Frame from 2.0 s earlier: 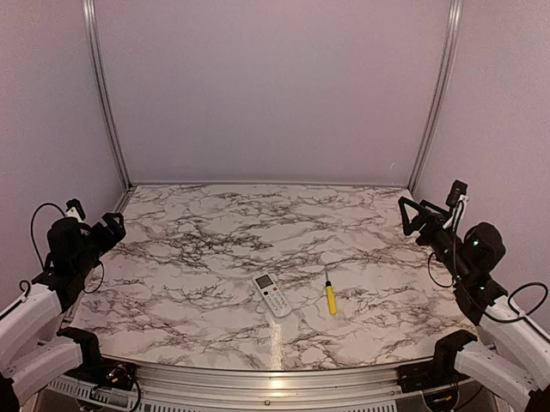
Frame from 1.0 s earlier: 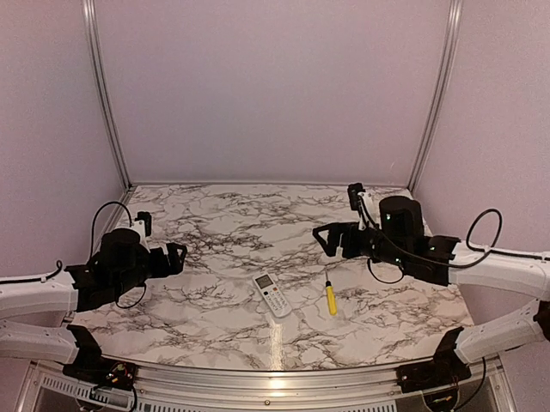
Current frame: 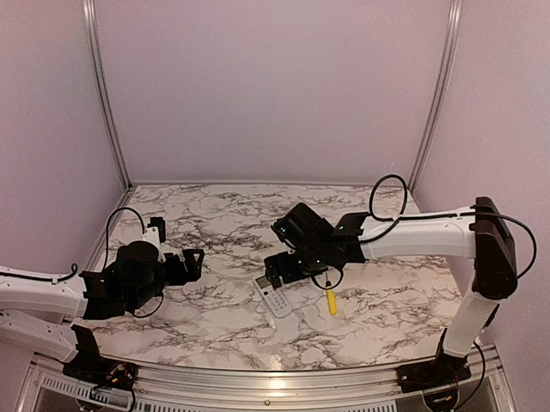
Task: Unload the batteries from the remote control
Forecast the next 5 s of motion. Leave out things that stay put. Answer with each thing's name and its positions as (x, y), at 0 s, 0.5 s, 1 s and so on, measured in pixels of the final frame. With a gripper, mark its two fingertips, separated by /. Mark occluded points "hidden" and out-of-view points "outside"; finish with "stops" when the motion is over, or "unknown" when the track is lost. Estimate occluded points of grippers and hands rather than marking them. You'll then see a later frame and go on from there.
white remote control: (272, 294) (272, 294) (273, 294) (275, 293) (276, 281) (272, 264) (264, 268) (263, 285) (258, 299) stops
robot's left gripper: (172, 256)/(202, 252) (174, 256)/(204, 252) (173, 255)/(203, 251) (173, 255)/(203, 251) (182, 255)/(212, 254) (207, 255)/(232, 261) (218, 258)/(234, 273) (230, 263)/(236, 285) (233, 269)/(234, 289) (239, 280)/(237, 297) (238, 275)/(235, 296)
robot's right gripper: (267, 277)/(299, 267) (256, 291)/(287, 278) (257, 293)/(282, 281) (263, 294)/(279, 287) (265, 281)/(280, 276) (258, 254)/(272, 251) (248, 266)/(257, 259) (251, 291)/(255, 280) (244, 313)/(246, 299) (240, 303)/(243, 288) (240, 305)/(242, 290)

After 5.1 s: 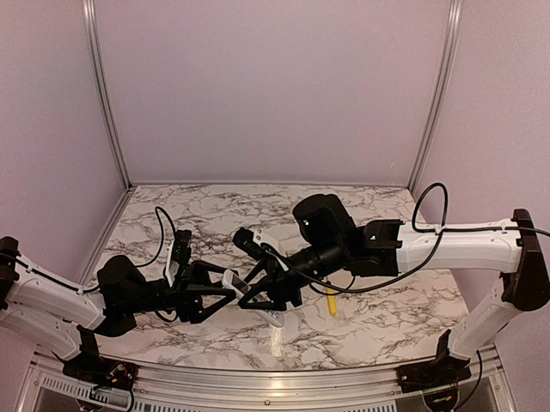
white remote control: (253, 299) (252, 301) (246, 288) (230, 273) (221, 267) (217, 267) (217, 270) (219, 271) (231, 255) (243, 253) (250, 282)
small black battery: hidden hidden hidden hidden hidden hidden hidden hidden hidden (252, 265) (262, 292)
robot's left gripper: (238, 275)/(235, 294) (237, 277)/(236, 289) (228, 264)/(230, 272) (207, 253)/(212, 253) (194, 246)/(198, 244) (192, 248)/(195, 246) (194, 251)/(196, 249) (194, 252)/(196, 249) (194, 250)/(202, 249) (212, 255)/(216, 269) (224, 266)/(226, 289)
robot's right gripper: (240, 305)/(242, 291) (238, 311)/(240, 296) (236, 296)/(253, 264) (234, 301)/(256, 263) (224, 302)/(246, 267) (221, 291)/(243, 260) (226, 282)/(236, 266) (226, 283)/(230, 275) (234, 268)/(239, 261) (259, 260)/(261, 255) (267, 294)/(266, 289)

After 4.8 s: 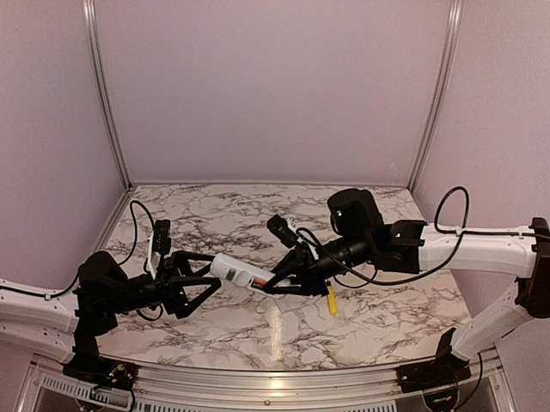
white remote control: (250, 277) (251, 291) (249, 292) (250, 293) (252, 297) (254, 298) (254, 294) (252, 281) (245, 269) (238, 262) (237, 263)
small black battery: (261, 288) (264, 301) (263, 300) (263, 301) (266, 303) (268, 304) (270, 300) (270, 284) (262, 269) (254, 260) (253, 261)
robot's left gripper: (218, 260)/(220, 282) (233, 271)/(234, 293) (240, 276)/(241, 299) (245, 285)/(247, 302) (248, 285)/(250, 305) (250, 289)/(252, 305) (254, 294)/(255, 299) (251, 277)/(253, 281) (242, 271)/(246, 273) (236, 264)/(240, 265) (236, 264)/(240, 266)
robot's right gripper: (266, 289)/(266, 284) (269, 301)/(268, 297) (267, 298)/(266, 293) (269, 304)/(268, 299) (271, 305)/(270, 300) (272, 304)/(271, 299) (275, 300)/(274, 291) (295, 265)/(318, 248) (309, 291)/(338, 287) (309, 309)/(336, 306) (328, 308)/(349, 307)

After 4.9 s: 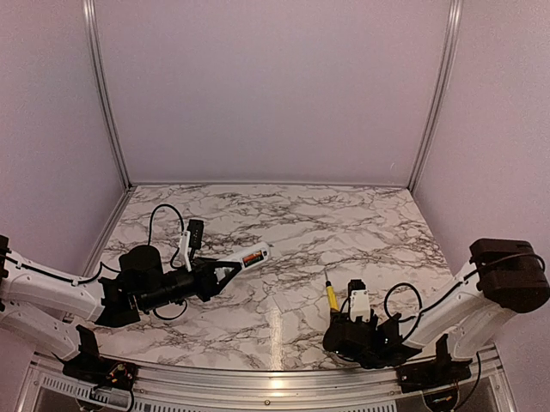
white remote control: (237, 263) (237, 263) (237, 262) (235, 261) (233, 261) (240, 267) (249, 268) (252, 272) (254, 273) stops
yellow-handled screwdriver: (330, 293) (330, 293) (326, 290) (319, 285) (312, 281) (317, 281) (322, 288) (325, 288) (316, 294) (310, 296) (309, 294)
small black battery: (253, 261) (253, 261) (253, 260) (251, 260) (249, 259) (257, 264) (265, 268) (270, 275) stops
robot's left gripper: (236, 264)/(240, 266) (235, 264)/(239, 266) (235, 265)/(239, 266) (234, 264)/(238, 265) (232, 262)/(236, 264) (239, 266)/(244, 269) (248, 268)/(252, 271) (253, 272)/(255, 274) stops
robot's right gripper: (331, 310)/(353, 309) (323, 305)/(340, 304) (327, 304)/(339, 303) (327, 301)/(331, 301) (315, 288)/(319, 286) (324, 291)/(328, 288) (328, 296)/(332, 293) (333, 297)/(337, 295) (328, 302)/(332, 300) (315, 305)/(319, 302) (315, 303)/(320, 300)

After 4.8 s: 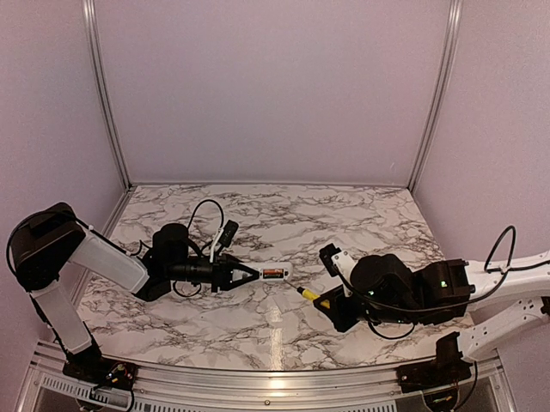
yellow-handled screwdriver: (308, 294) (309, 293) (310, 290) (310, 290) (308, 290) (307, 291) (306, 291) (305, 291) (302, 290) (297, 288) (294, 282)
robot's right gripper: (315, 303)/(320, 301) (315, 301)/(320, 299) (316, 300)/(321, 297) (316, 298)/(321, 296) (314, 299)/(319, 297) (314, 300)/(318, 298) (312, 301)/(317, 298) (311, 300)/(315, 298) (306, 299)/(311, 297) (300, 295)/(306, 294) (297, 287)/(302, 287)

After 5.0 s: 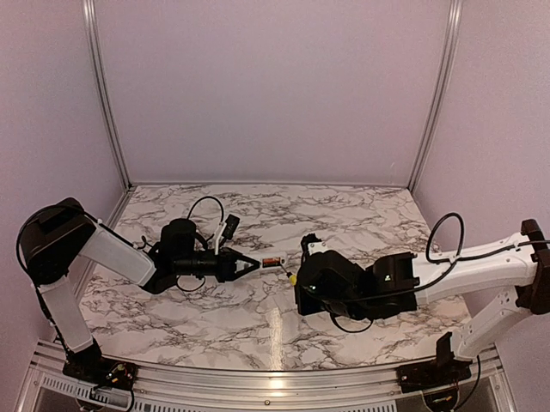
white remote control: (255, 263) (256, 264) (255, 265) (253, 268) (252, 272) (253, 276) (254, 277) stops
yellow-handled screwdriver: (294, 281) (303, 282) (301, 282) (296, 283) (299, 288) (305, 292) (305, 291) (298, 283) (285, 272) (282, 270) (286, 265)
small black battery: (272, 265) (272, 267) (271, 269) (269, 271) (269, 276) (270, 281) (271, 281) (268, 277) (279, 302) (284, 313) (284, 313)
robot's left gripper: (256, 264)/(258, 265) (257, 265)/(259, 267) (258, 266)/(259, 269) (253, 269)/(256, 271) (254, 273)/(257, 275) (255, 278)/(258, 280) (256, 277)/(259, 279) (254, 276)/(257, 278) (258, 274)/(261, 277) stops
robot's right gripper: (297, 287)/(302, 286) (308, 288)/(312, 287) (311, 290)/(314, 288) (298, 288)/(302, 287) (305, 293)/(308, 291) (309, 298)/(312, 295) (309, 296)/(312, 294) (307, 293)/(310, 291) (289, 276)/(292, 274) (289, 276)/(291, 274) (293, 272)/(296, 270)

